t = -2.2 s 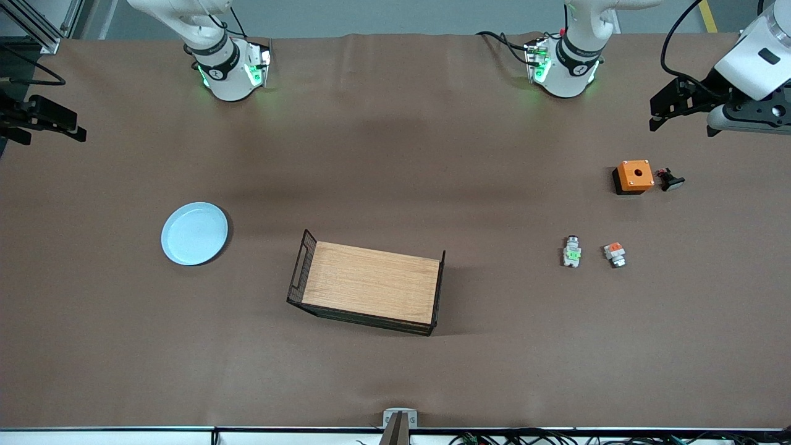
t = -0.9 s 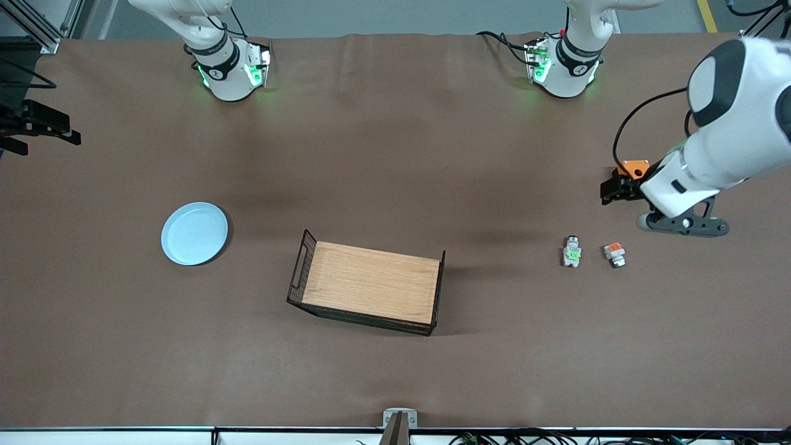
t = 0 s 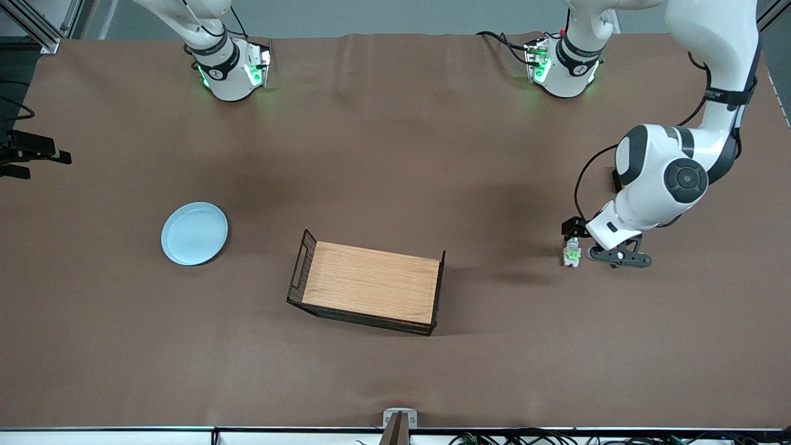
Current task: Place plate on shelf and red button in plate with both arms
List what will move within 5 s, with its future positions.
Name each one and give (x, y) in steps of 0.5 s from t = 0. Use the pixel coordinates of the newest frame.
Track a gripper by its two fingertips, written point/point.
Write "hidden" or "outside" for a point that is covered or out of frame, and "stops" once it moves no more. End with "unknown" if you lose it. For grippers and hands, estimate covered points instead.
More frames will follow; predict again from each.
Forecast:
red button with white-green body: (572, 252) (572, 252) (572, 252) (572, 252) (572, 252) (572, 252) (562, 240) (552, 227) (538, 226) (528, 226) (530, 228)
robot's left gripper: (568, 237)/(604, 243) (565, 247)/(598, 252) (557, 250)/(588, 255) (556, 251)/(586, 256) (564, 255)/(578, 257) (565, 255)/(579, 254) (560, 247)/(574, 240) (550, 241)/(562, 228) (540, 241)/(546, 224) (533, 242)/(536, 223) (534, 244)/(537, 225)
robot's right gripper: (31, 173)/(69, 159) (46, 185)/(79, 174) (56, 189)/(87, 178) (71, 199)/(100, 186) (101, 214)/(130, 200) (110, 227)/(139, 215) (128, 249)/(158, 233) (133, 248)/(162, 235) (155, 239)/(182, 226) (158, 248)/(184, 235) (163, 247)/(184, 236)

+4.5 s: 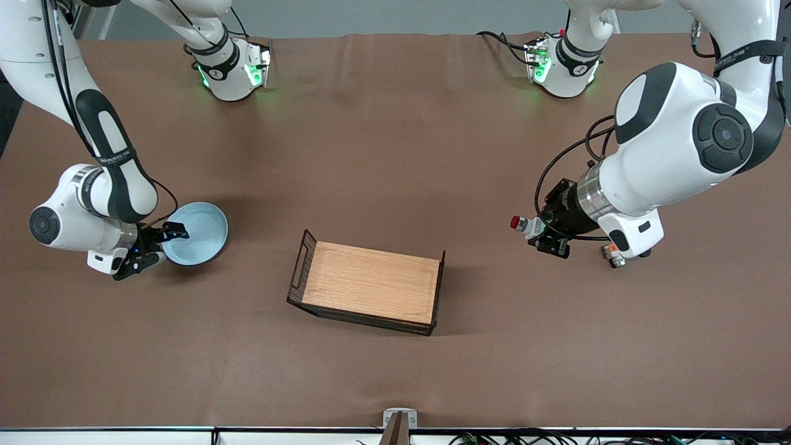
light blue plate: (195, 234) (196, 233) (197, 232) (197, 231) (196, 226) (199, 218) (206, 211) (230, 207) (253, 203) (281, 205) (316, 216)
robot's right gripper: (158, 248)/(185, 235) (164, 248)/(184, 236) (166, 249)/(179, 240) (165, 248)/(171, 243) (167, 241)/(168, 241) (163, 233)/(164, 232) (173, 216)/(174, 216) (182, 198)/(184, 198) (204, 183)/(205, 184) (249, 190)/(250, 191) (289, 202)/(290, 203)

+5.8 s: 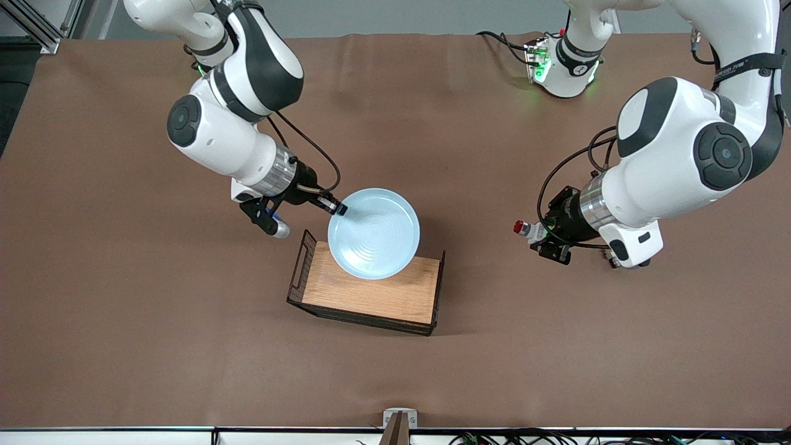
light blue plate: (373, 234) (373, 248) (372, 261) (371, 271) stops
red button with white-green body: (531, 231) (531, 231) (533, 231) (533, 231) (528, 230) (518, 227) (508, 224) (485, 222) (443, 227) (416, 242) (398, 253)
robot's left gripper: (535, 247)/(539, 228) (535, 247)/(539, 228) (537, 248)/(541, 229) (537, 248)/(541, 229) (536, 248)/(540, 229) (536, 248)/(540, 229) (530, 246)/(533, 227) (487, 236)/(490, 217) (448, 243)/(450, 224) (418, 254)/(421, 237) (405, 268)/(406, 252)
robot's right gripper: (343, 209)/(345, 210) (345, 226)/(346, 227) (345, 236)/(346, 237) (345, 247)/(346, 248) (346, 251)/(347, 252) (345, 254)/(347, 255) (339, 252)/(349, 262) (339, 241)/(355, 267) (338, 213)/(357, 241) (214, 194)/(248, 211) (124, 204)/(161, 208)

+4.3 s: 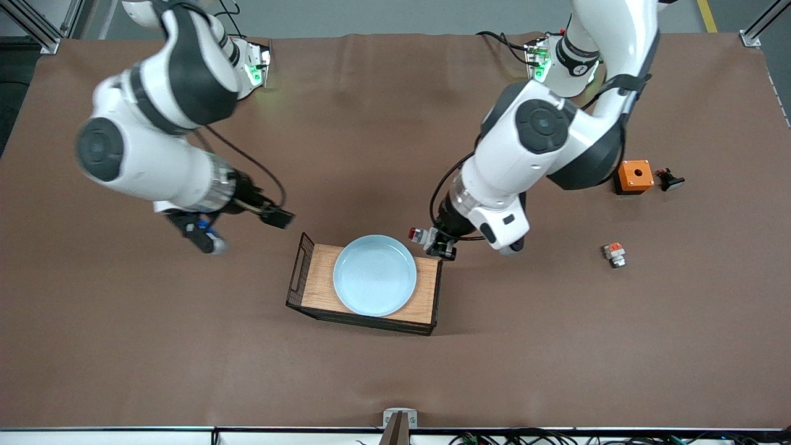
red button with white-green body: (425, 237) (401, 250) (394, 257) (389, 264) (384, 271) stops
robot's left gripper: (431, 252)/(434, 234) (404, 262)/(406, 246) (404, 274)/(402, 257) (396, 280)/(393, 263) (388, 282)/(386, 265) (387, 286)/(384, 254) (433, 283)/(439, 242) (532, 270)/(552, 232) (644, 233)/(684, 218) (647, 197)/(695, 197) (643, 168)/(695, 171)
robot's right gripper: (262, 194)/(292, 218) (149, 203)/(185, 211) (93, 199)/(134, 201) (58, 176)/(104, 176) (48, 151)/(96, 152) (51, 136)/(99, 137) (44, 136)/(92, 137) (32, 133)/(83, 135) (23, 128)/(74, 130) stops

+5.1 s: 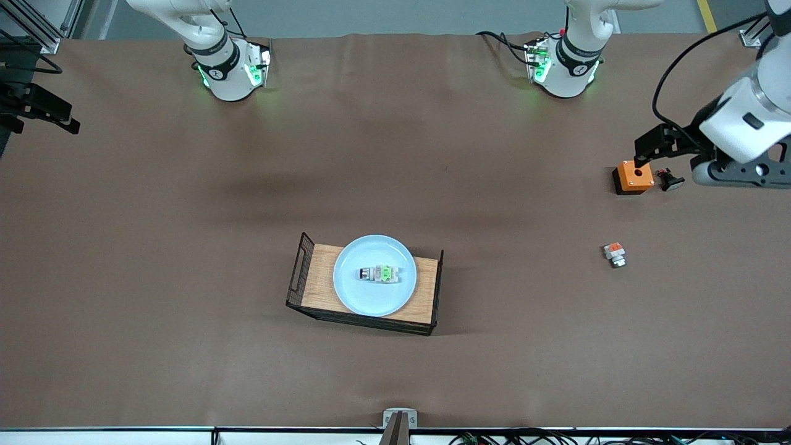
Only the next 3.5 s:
robot's left gripper: (638, 164)/(690, 166) (635, 143)/(686, 144) (638, 139)/(689, 139) (640, 132)/(692, 134) stops

